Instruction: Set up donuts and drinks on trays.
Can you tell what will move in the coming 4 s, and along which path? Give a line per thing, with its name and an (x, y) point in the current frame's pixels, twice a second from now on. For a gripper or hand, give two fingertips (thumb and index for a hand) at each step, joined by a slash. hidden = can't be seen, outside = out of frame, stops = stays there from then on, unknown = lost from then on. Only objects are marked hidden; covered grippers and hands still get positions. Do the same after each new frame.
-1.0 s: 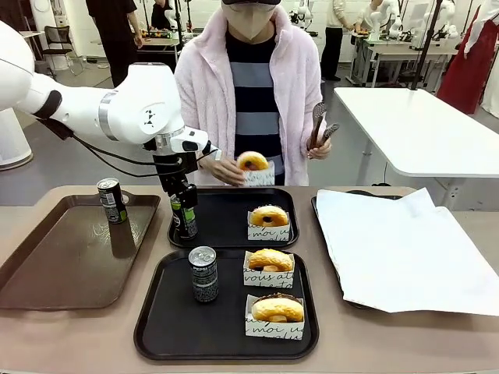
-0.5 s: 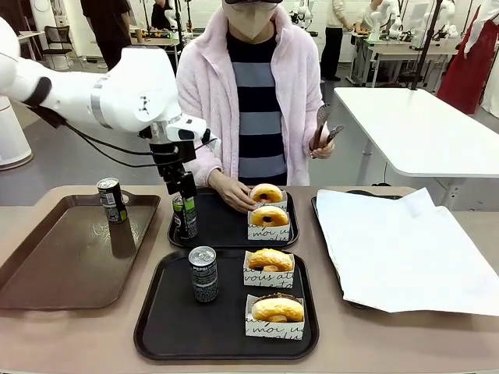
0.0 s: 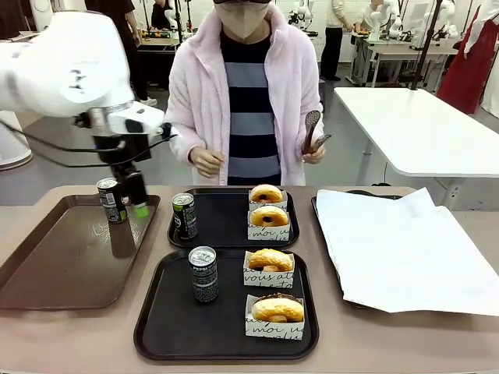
brown tongs: (313, 136) (288, 139) (286, 139) (287, 144) (291, 152) (295, 160) stops
hand on the left: (224, 159)/(219, 164) (195, 148)/(190, 151) (195, 150)/(190, 154) (197, 150)/(193, 155) (202, 162)/(198, 166) (206, 173)/(202, 176) (208, 174)/(203, 177) (216, 175)/(210, 179) (227, 178)/(219, 185)
hand on the right: (303, 147)/(306, 154) (281, 151)/(281, 158) (278, 150)/(281, 157) (280, 155)/(282, 162) (284, 157)/(287, 166) (288, 159)/(292, 169) stops
robot's left gripper: (141, 217)/(129, 198) (70, 232)/(63, 209) (43, 237)/(35, 217) (45, 235)/(37, 215) outside outside outside stops

